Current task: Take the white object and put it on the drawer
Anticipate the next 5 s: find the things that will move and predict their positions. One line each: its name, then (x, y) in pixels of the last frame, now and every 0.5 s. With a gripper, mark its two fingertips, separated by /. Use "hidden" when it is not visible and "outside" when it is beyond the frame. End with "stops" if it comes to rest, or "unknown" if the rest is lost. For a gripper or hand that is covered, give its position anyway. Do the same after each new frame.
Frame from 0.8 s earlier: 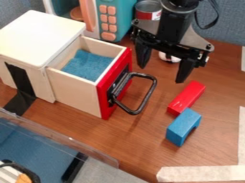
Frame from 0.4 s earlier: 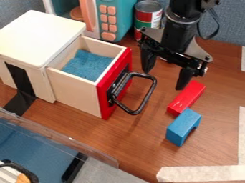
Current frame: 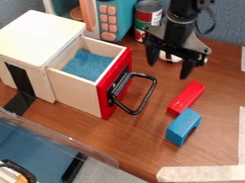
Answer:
white toy sushi with black band: (171, 53) (171, 53) (171, 53) (171, 53) (170, 53) (168, 53) (167, 54) (164, 44) (144, 31) (97, 27) (84, 41)
black robot gripper: (151, 66)/(183, 79) (155, 59)/(185, 69) (159, 53)/(188, 58) (160, 50)/(185, 54) (160, 49)/(183, 51) (162, 50)/(180, 51) (164, 50)/(175, 50) (162, 39)/(169, 39) (140, 24)/(147, 24) (90, 22)/(98, 20) (78, 36)/(85, 34)

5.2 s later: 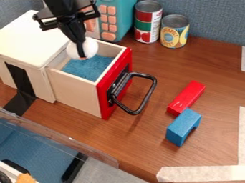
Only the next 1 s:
white toy sushi with black band: (82, 48) (84, 55) (85, 72)
black robot gripper: (76, 43)/(84, 41) (75, 47)/(87, 45) (62, 43)/(91, 44)

